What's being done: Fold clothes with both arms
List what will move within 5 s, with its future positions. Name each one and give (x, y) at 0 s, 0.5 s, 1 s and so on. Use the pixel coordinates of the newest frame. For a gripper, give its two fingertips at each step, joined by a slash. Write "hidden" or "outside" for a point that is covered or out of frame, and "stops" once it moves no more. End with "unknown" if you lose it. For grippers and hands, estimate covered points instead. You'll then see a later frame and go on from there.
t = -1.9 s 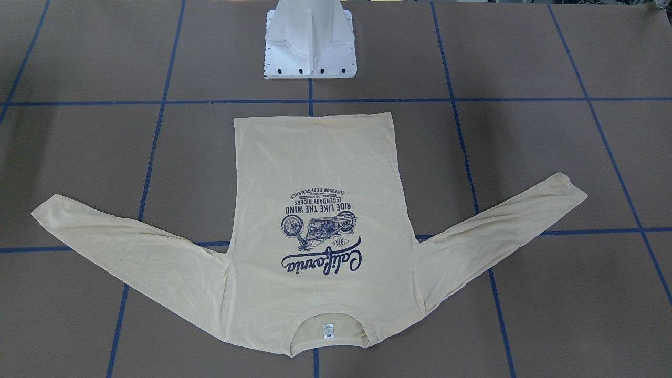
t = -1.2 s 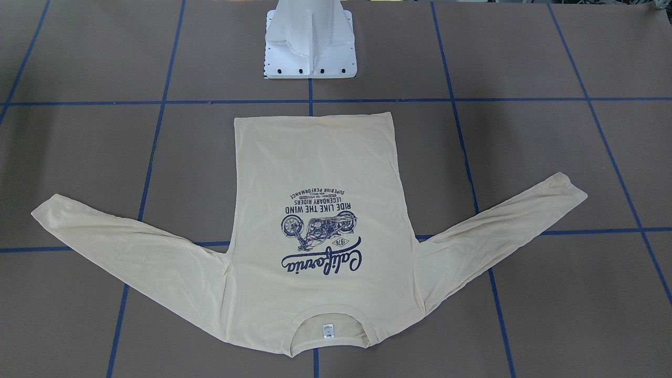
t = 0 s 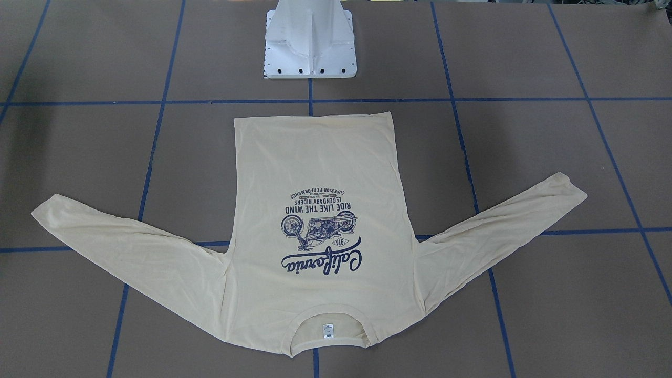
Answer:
cream long-sleeve printed shirt: (314, 243) (314, 243) (314, 243) (314, 243) (314, 243) (314, 243) (314, 243) (314, 243) (316, 243) (322, 243) (328, 243)
robot's right gripper: outside (34, 183)/outside (41, 198)/(4, 206) (52, 204)/(18, 211) (58, 207)/(25, 213) (56, 208)/(29, 214) (51, 211)/(38, 213) (51, 210)/(50, 211) (72, 215)/(71, 215) (124, 234)/(123, 234) (245, 228)/(244, 228)

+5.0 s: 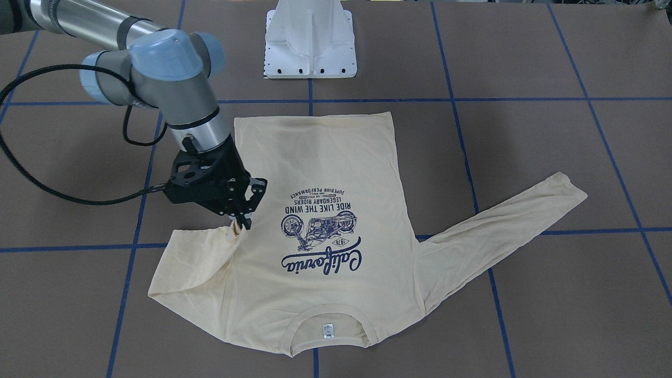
robot's left gripper: outside outside outside outside outside outside/(655, 181) (652, 185)/(609, 169) (612, 184)/(575, 170) (594, 184)/(563, 171) (582, 183)/(557, 172) (574, 183)/(551, 172)
robot's right gripper: (244, 228)/(243, 228) (343, 224)/(343, 224) (401, 216)/(400, 216) (440, 215)/(413, 213) (458, 211)/(411, 206) (398, 210)/(352, 205) (279, 198)/(234, 199) (171, 179)/(122, 186) (120, 168)/(71, 175) stops

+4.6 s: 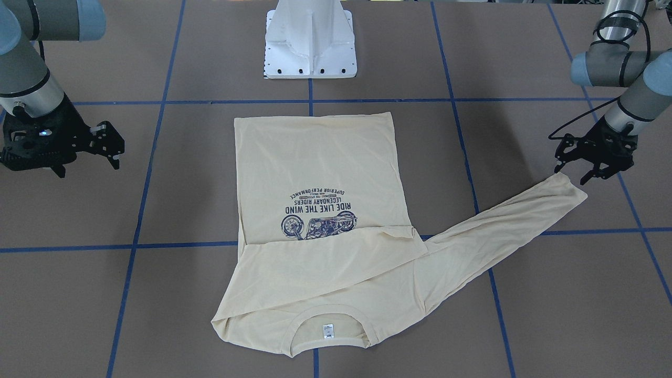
cream long-sleeve printed shirt: (340, 240) (340, 240) (340, 240) (340, 240) (339, 241) (337, 241) (332, 242) (325, 242) stops
robot's left gripper: (580, 183)/(556, 172) (573, 183)/(550, 172) (566, 181)/(553, 175) (562, 179)/(558, 177) (550, 180)/(549, 180) (510, 191)/(510, 191) (415, 190)/(415, 190) (289, 213)/(289, 213) (246, 219)/(231, 219) (272, 205)/(228, 201) (360, 168)/(321, 159)
robot's right gripper: (117, 166)/(67, 174) (119, 164)/(69, 172) (121, 162)/(71, 171) (122, 161)/(72, 170) (122, 160)/(73, 169) (122, 161)/(73, 169) (123, 161)/(74, 169) (124, 161)/(74, 169) (125, 160)/(75, 168) (136, 160)/(88, 167) (205, 145)/(162, 146)

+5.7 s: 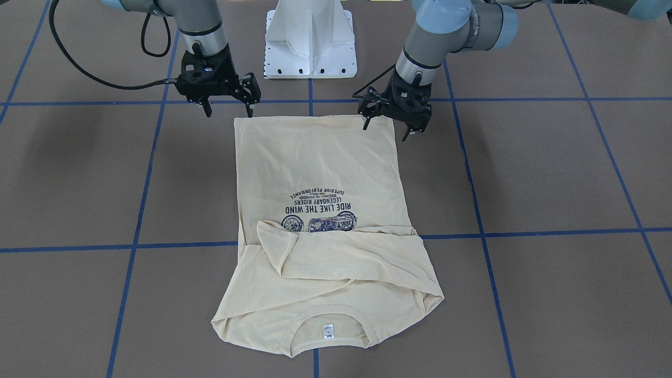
robot's left gripper: (402, 129)/(370, 121) (398, 124)/(369, 122) (391, 125)/(373, 124) (390, 124)/(379, 124) (391, 121)/(380, 121) (387, 118)/(384, 118) (385, 112)/(384, 112) stops
robot's right gripper: (257, 107)/(221, 107) (259, 105)/(223, 104) (260, 104)/(224, 104) (261, 104)/(224, 104) (261, 104)/(224, 104) (260, 105)/(224, 104) (262, 113)/(227, 113) (251, 122)/(227, 123) (245, 122)/(229, 122) stops

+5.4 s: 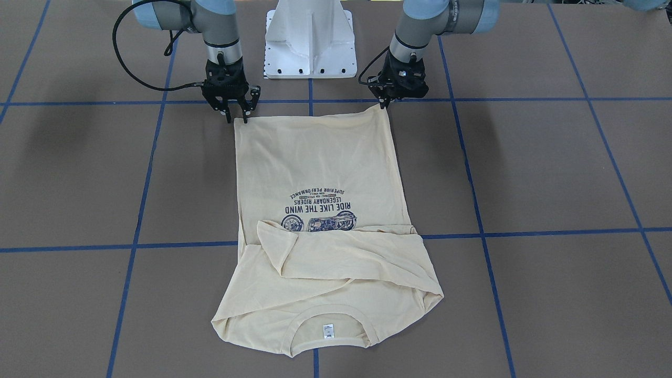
cream long-sleeve printed shirt: (323, 239) (321, 226) (320, 212) (317, 200) (313, 190) (309, 180) (309, 183) (310, 188) (310, 190) stops
robot's left gripper: (383, 108)/(382, 108) (383, 108)/(382, 108) (380, 97)/(379, 96) (376, 31)/(376, 30) (375, 33)/(374, 32) (386, 103)/(386, 102) (401, 123)/(401, 123) (400, 157)/(399, 157) (397, 198)/(397, 198) (403, 215)/(403, 215) (406, 218)/(400, 218)
robot's right gripper: (245, 122)/(231, 122) (241, 122)/(240, 122) (241, 97)/(241, 97) (230, 22)/(230, 22) (228, 44)/(228, 44) (227, 104)/(226, 104) (220, 125)/(220, 125) (224, 172)/(224, 172) (220, 212)/(220, 212) (216, 228)/(216, 228) (224, 238)/(207, 235)

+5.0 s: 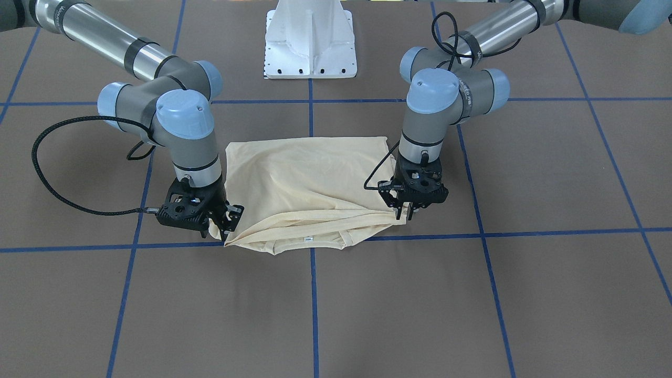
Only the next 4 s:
cream long-sleeve printed shirt: (311, 193) (311, 193) (311, 193) (311, 193) (311, 193) (311, 193) (321, 198) (337, 206) (351, 213)
robot's left gripper: (406, 219)/(400, 218) (418, 193)/(384, 186) (403, 149)/(369, 142) (396, 141)/(365, 135) (393, 144)/(366, 140) (381, 143)/(373, 142) (384, 148)/(383, 148) (424, 193)/(423, 193) (455, 279)/(454, 279)
robot's right gripper: (223, 238)/(207, 235) (220, 232)/(179, 229) (167, 215)/(123, 218) (159, 214)/(115, 217) stops

